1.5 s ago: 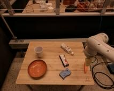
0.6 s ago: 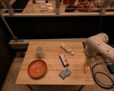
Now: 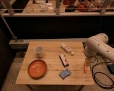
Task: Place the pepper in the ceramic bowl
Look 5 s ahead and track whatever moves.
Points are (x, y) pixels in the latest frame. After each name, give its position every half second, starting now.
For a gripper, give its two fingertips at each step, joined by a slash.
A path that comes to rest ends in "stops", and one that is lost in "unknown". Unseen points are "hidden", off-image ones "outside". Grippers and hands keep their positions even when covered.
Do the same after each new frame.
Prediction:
robot's right gripper: (88, 66)/(84, 53) (86, 69)/(82, 56) (87, 70)/(82, 58) (88, 72)/(82, 59) (88, 72)/(81, 60) (90, 72)/(81, 61) (90, 72)/(81, 61) (91, 72)/(81, 62) (92, 72)/(81, 63) (92, 72)/(81, 64) (92, 72)/(80, 65)

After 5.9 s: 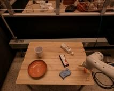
robot's right gripper: (92, 73)/(80, 66) (91, 73)/(80, 67) (90, 74)/(79, 68) (88, 73)/(79, 69) (85, 72)/(80, 69) (80, 68)/(79, 68) (75, 66)/(74, 65) (77, 66)/(70, 63) (79, 65)/(69, 61) (80, 64)/(69, 60) (83, 64)/(71, 60)

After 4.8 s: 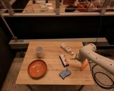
orange pepper: (84, 66) (84, 66) (84, 66) (84, 66) (84, 66) (84, 66) (83, 66) (82, 66) (80, 64) (78, 62) (73, 61)
robot's right gripper: (83, 64)/(71, 60) (85, 65)/(73, 60) (85, 65)/(74, 61) (86, 66)/(75, 62) (87, 67)/(76, 63) (86, 68)/(75, 64) (86, 68)/(75, 64) (83, 68)/(76, 65) (80, 67)/(79, 66) (77, 65)/(76, 65) (73, 64)/(72, 64)

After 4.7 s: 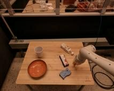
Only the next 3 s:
orange pepper: (76, 62) (71, 61) (67, 60) (62, 61) (58, 61) (54, 62) (52, 62)
robot's right gripper: (76, 65)/(75, 65) (71, 64)/(70, 63) (67, 63)/(66, 63) (63, 64)/(60, 64) (60, 64)/(55, 64) (54, 65)/(53, 65) (51, 65)/(49, 66)

